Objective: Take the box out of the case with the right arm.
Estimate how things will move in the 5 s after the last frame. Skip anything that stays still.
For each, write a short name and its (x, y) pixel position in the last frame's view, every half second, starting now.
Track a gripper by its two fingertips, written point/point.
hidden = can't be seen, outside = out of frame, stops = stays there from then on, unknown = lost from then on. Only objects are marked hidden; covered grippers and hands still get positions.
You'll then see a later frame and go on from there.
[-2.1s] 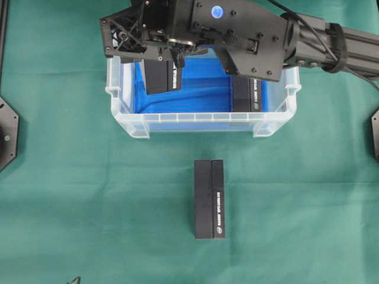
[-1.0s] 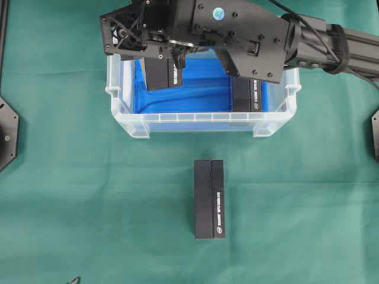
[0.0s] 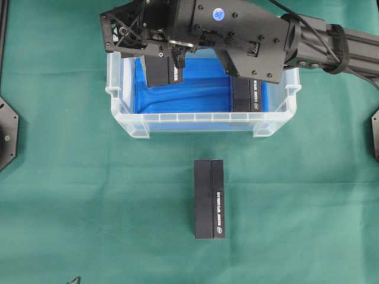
black cardboard box: (161, 36) (159, 52) (159, 78) (165, 138) (168, 174) (162, 185) (159, 198) (158, 201) (158, 204) (157, 205) (156, 207)
black robot gripper: (141, 40)/(179, 37) (140, 56)/(178, 54) (140, 83)/(179, 80) (146, 146)/(186, 141) (148, 182)/(189, 176) (144, 193)/(182, 188) (142, 202)/(176, 198) (142, 204)/(176, 200) (142, 206)/(175, 202) (140, 208)/(176, 204) (136, 209)/(177, 205)

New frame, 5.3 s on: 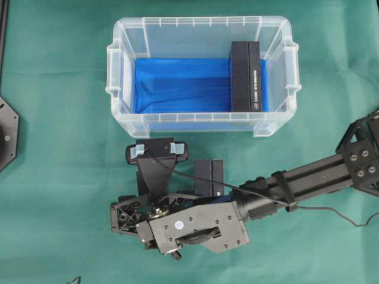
black robot gripper: (134, 210)/(178, 205) (131, 195)/(182, 189) (134, 186)/(187, 178) (183, 182)/(237, 173) (278, 171)/(331, 163) (316, 147)/(370, 141) (320, 113)/(374, 108) (323, 78)/(376, 73) (323, 54)/(377, 48) (317, 54)/(370, 48) (299, 53)/(352, 48)

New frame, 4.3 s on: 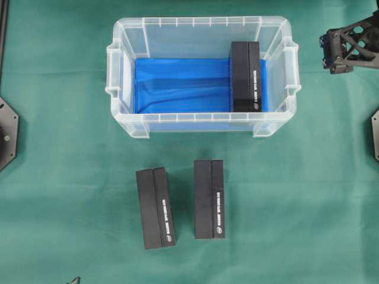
black robot gripper: (323, 54)/(377, 48) (306, 54)/(359, 48) (288, 53)/(341, 47) (233, 55)/(285, 50) (223, 56)/(274, 50) (223, 56)/(274, 50) (223, 56)/(274, 50) (223, 56)/(274, 50) (223, 56)/(274, 50) (224, 64)/(272, 59) (221, 73)/(266, 69)

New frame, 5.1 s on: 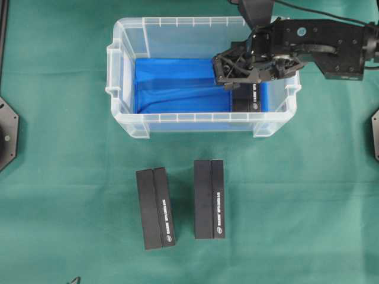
black cardboard box: (245, 79) (245, 79) (246, 78) (246, 78) (250, 70) (258, 57) (265, 46) stops
black robot gripper: (220, 75)/(265, 71) (220, 76)/(264, 73) (224, 75)/(263, 72) (228, 74)/(262, 72) (233, 64)/(266, 63) (240, 49)/(274, 47) (246, 38)/(283, 37) (248, 35)/(286, 34) stops

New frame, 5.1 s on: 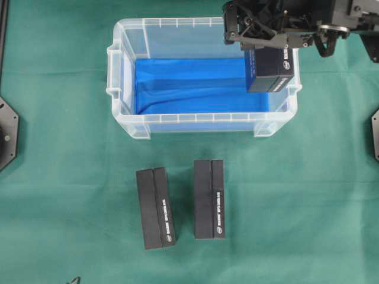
black cardboard box: (268, 44) (268, 55) (269, 71) (269, 97) (269, 135) (268, 174) (266, 199) (263, 201) (262, 201) (263, 203) (263, 206)
black robot gripper: (248, 36)/(286, 35) (247, 50)/(287, 49) (247, 71)/(287, 70) (247, 100)/(287, 98) (248, 138)/(286, 137) (249, 177)/(285, 177) (248, 202)/(282, 202) (246, 203)/(279, 203) (243, 203)/(281, 203) (242, 201)/(286, 202) (244, 197)/(294, 198)

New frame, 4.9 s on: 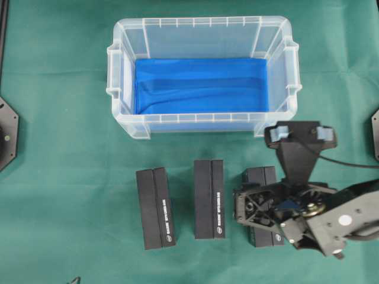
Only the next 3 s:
black robot gripper: (242, 199)/(290, 200) (265, 191)/(318, 194) (298, 185)/(352, 189) (319, 158)/(372, 161) (313, 107)/(367, 106) (315, 70)/(368, 66) (316, 62)/(368, 57)

